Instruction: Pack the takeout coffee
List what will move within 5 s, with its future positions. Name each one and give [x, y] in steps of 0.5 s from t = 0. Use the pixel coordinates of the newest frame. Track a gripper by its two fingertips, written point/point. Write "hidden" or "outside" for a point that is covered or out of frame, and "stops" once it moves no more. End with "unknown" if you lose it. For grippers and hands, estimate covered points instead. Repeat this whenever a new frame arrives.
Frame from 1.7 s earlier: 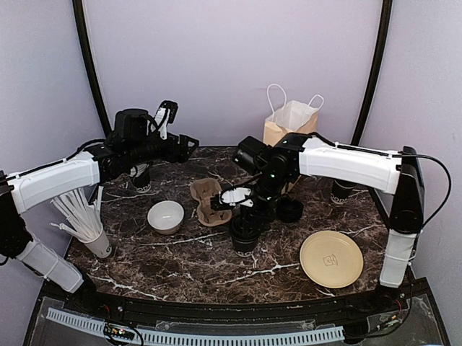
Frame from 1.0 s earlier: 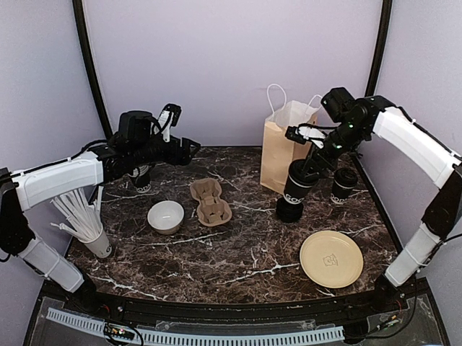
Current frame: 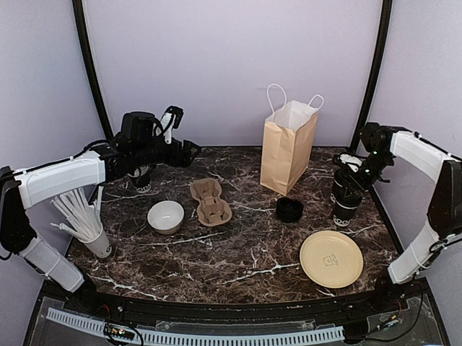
brown paper bag with white handles: [289, 148] [289, 148] [289, 148] [289, 148] [289, 148] [289, 148] [289, 148] [287, 148] [279, 155] [270, 161] [261, 167]
robot's left gripper: [181, 144]/[200, 150] [186, 128]/[210, 124] [194, 94]/[208, 79] [199, 88]/[210, 73] [193, 98]/[211, 91] [176, 121]/[202, 127] [186, 135]/[206, 142] [191, 138]/[209, 145] [189, 143]/[207, 149] [180, 157]/[198, 162] [168, 146]/[187, 151]
robot's right gripper: [343, 198]/[354, 189] [341, 200]/[357, 188] [342, 180]/[359, 168] [341, 179]/[357, 167] [340, 161]/[357, 150] [324, 109]/[338, 102] [313, 100]/[323, 96] [304, 104]/[304, 104] [288, 101]/[288, 101] [284, 92]/[284, 92] [283, 92]/[283, 92]

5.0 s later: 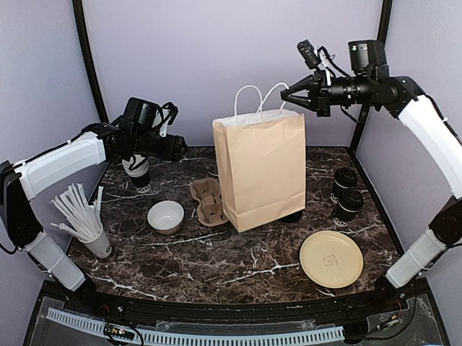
brown paper bag with white handles: [261, 168] [251, 206] [245, 206] [238, 216] [240, 222] stops
cardboard cup carrier: [210, 202] [210, 202] [210, 202] hidden hidden [210, 202] [198, 193] [193, 189] [194, 190] hidden hidden
robot's left gripper: [167, 145]/[187, 150] [164, 148]/[183, 153] [164, 148]/[183, 153] [163, 149]/[182, 155] [171, 177]/[187, 181] [183, 187]/[200, 190] [173, 181]/[189, 184] [158, 180]/[175, 184] [167, 156]/[183, 158] [201, 182]/[206, 182] [192, 197]/[197, 198]
robot's right gripper: [282, 96]/[282, 96] [270, 137]/[270, 137] [262, 139]/[262, 139] [261, 168]/[258, 160] [278, 171]/[270, 157] [275, 170]/[270, 157] [274, 172]/[269, 160] [274, 175]/[270, 163] stops

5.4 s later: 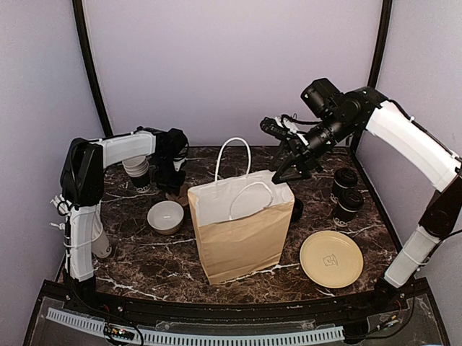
brown paper bag with white handles: [240, 223] [240, 223] [240, 223] [240, 223] [240, 223] [242, 225] [246, 228] stops
cardboard cup carrier: [186, 196] [179, 192] [175, 188] [177, 186] [183, 186] [185, 182] [185, 182] [185, 182] [185, 179] [184, 162] [178, 103]
robot's left gripper: [172, 193]/[179, 195] [168, 171]/[186, 171] [172, 171]/[175, 171] [178, 175]/[181, 175] [196, 170]/[202, 170] [181, 171]/[193, 173] [176, 174]/[188, 175] [180, 180]/[192, 181] [183, 177]/[190, 178] [185, 166]/[193, 167] [170, 94]/[177, 94]
robot's right gripper: [274, 181]/[271, 169] [274, 183]/[271, 172] [277, 190]/[274, 179] [279, 187]/[276, 176] [279, 187]/[276, 176] [276, 188]/[273, 177] [276, 188]/[273, 177] [276, 188]/[273, 177] [276, 187]/[274, 176] [284, 163]/[279, 148] [263, 175]/[256, 160]

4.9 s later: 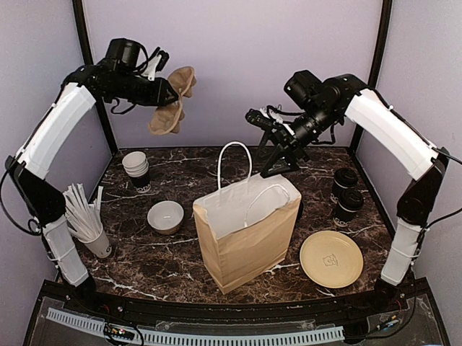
cardboard cup carrier: [173, 100] [216, 120] [260, 139] [263, 166] [227, 165] [181, 161] [166, 192] [176, 250] [178, 257] stops
robot's left gripper: [171, 99]/[178, 99] [207, 87]/[210, 88] [253, 126]/[256, 130] [259, 160]/[264, 164] [257, 146]/[262, 151] [188, 107]/[197, 113] [163, 195]/[170, 199] [177, 243]/[183, 247] [176, 256]/[187, 262] [175, 263]/[188, 268] [173, 261]/[184, 265]
robot's right gripper: [263, 175]/[256, 161] [298, 147]/[296, 137] [304, 145]/[304, 137] [307, 143]/[308, 136] [307, 144]/[308, 137] [307, 147]/[308, 140] [306, 148]/[306, 141] [304, 149]/[305, 143] [304, 149]/[304, 143] [304, 152]/[304, 146] [304, 154]/[304, 147]

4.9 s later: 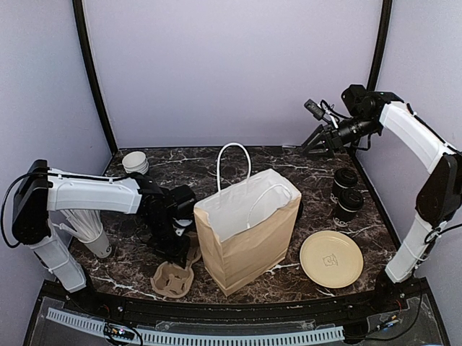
brown paper bag with white handles: [247, 230] [247, 230] [247, 230] [247, 230] [246, 231] [245, 232] [238, 233] [232, 235] stops
cardboard cup carrier: [180, 265] [176, 219] [172, 174] [202, 104] [219, 142] [235, 182] [234, 213] [225, 227] hidden hidden hidden
robot's left gripper: [173, 261]/[184, 265] [172, 260]/[180, 263] [168, 174]/[177, 176] [198, 104]/[206, 105] [257, 140]/[264, 144] [250, 185]/[257, 191] [227, 221]/[233, 227] [230, 239]/[236, 245] [232, 251]/[237, 258] [232, 258]/[237, 264] [230, 256]/[238, 267]
robot's right gripper: [304, 154]/[304, 147] [304, 156]/[304, 149] [304, 155]/[304, 148] [304, 154]/[304, 148] [304, 155]/[304, 148] [304, 155]/[304, 149] [304, 156]/[303, 150] [304, 161]/[303, 155] [303, 166]/[302, 160] [302, 168]/[301, 162] [302, 169]/[301, 163]

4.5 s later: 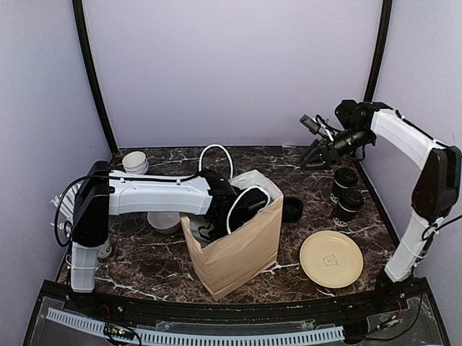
brown paper bag with white handles: [233, 234] [234, 234] [234, 234] [235, 230] [235, 229] [235, 229] [235, 229] [235, 228] [237, 229] [242, 229] [238, 212]
robot's left gripper: [232, 258]/[237, 265] [230, 256]/[238, 267] [229, 240]/[242, 256] [245, 187]/[260, 206] [247, 156]/[265, 175] [203, 95]/[224, 109] [197, 153]/[219, 166] [227, 149]/[228, 150] [242, 177]/[243, 177] [252, 192]/[252, 192] [240, 137]/[240, 137]
robot's right gripper: [302, 168]/[301, 162] [302, 169]/[301, 163] [302, 168]/[301, 163] [304, 168]/[303, 162] [303, 156]/[300, 151] [305, 145]/[303, 139] [307, 149]/[306, 142] [309, 148]/[309, 141] [315, 151]/[318, 144] [340, 177]/[353, 164] [347, 186]/[364, 174]

